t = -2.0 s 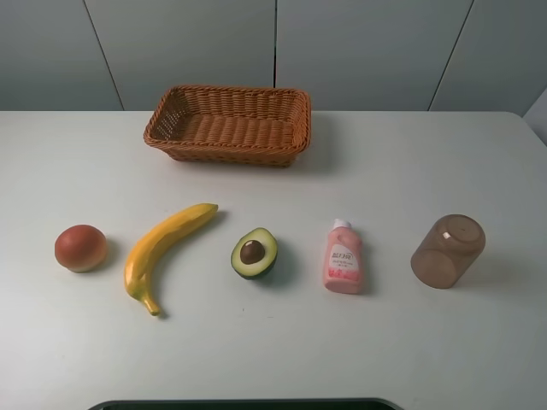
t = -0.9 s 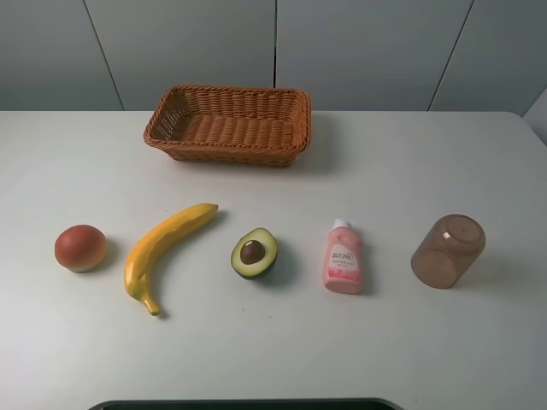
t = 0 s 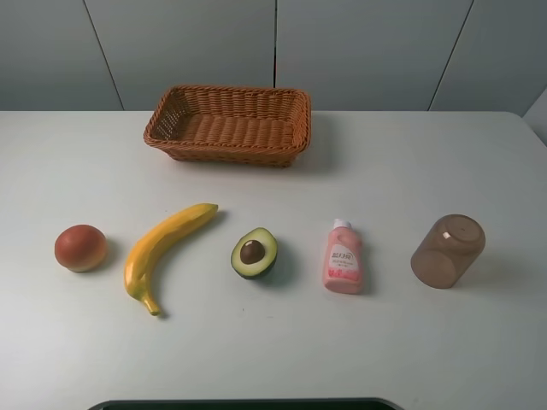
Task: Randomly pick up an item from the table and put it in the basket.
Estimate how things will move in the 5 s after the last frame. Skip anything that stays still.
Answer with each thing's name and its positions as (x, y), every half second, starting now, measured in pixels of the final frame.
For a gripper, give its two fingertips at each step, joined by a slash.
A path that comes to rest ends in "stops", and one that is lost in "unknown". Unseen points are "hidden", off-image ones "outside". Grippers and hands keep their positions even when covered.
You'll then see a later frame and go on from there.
halved avocado: (255, 253) (255, 253) (255, 253) (255, 253) (255, 253) (255, 253) (255, 253) (255, 253) (253, 255) (254, 249) (252, 102)
black robot gripper: outside outside (315, 108)/(366, 97) (230, 185)/(300, 159) (210, 281)/(291, 236) (215, 280)/(291, 238) (218, 280)/(290, 239) (221, 279)/(289, 240) (231, 272)/(277, 245) (234, 265)/(276, 240) (230, 116)/(273, 94)

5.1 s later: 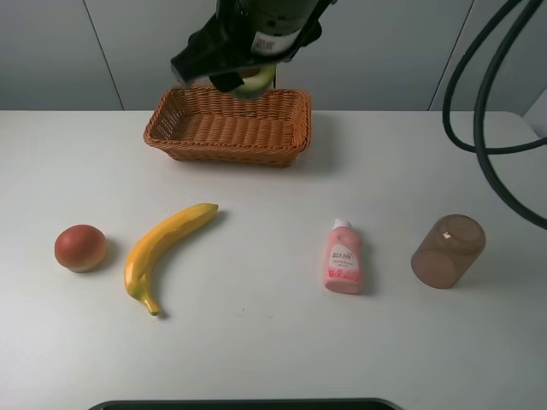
halved avocado: (251, 73) (242, 32) (225, 80) (219, 90) (217, 109) (215, 126) stops
black robot gripper: (229, 86)/(273, 65) (230, 44)/(257, 26) (219, 96)/(234, 69) (215, 107)/(227, 79) (211, 113)/(231, 77) (217, 99)/(243, 57) (231, 72)/(255, 32) outside outside outside outside

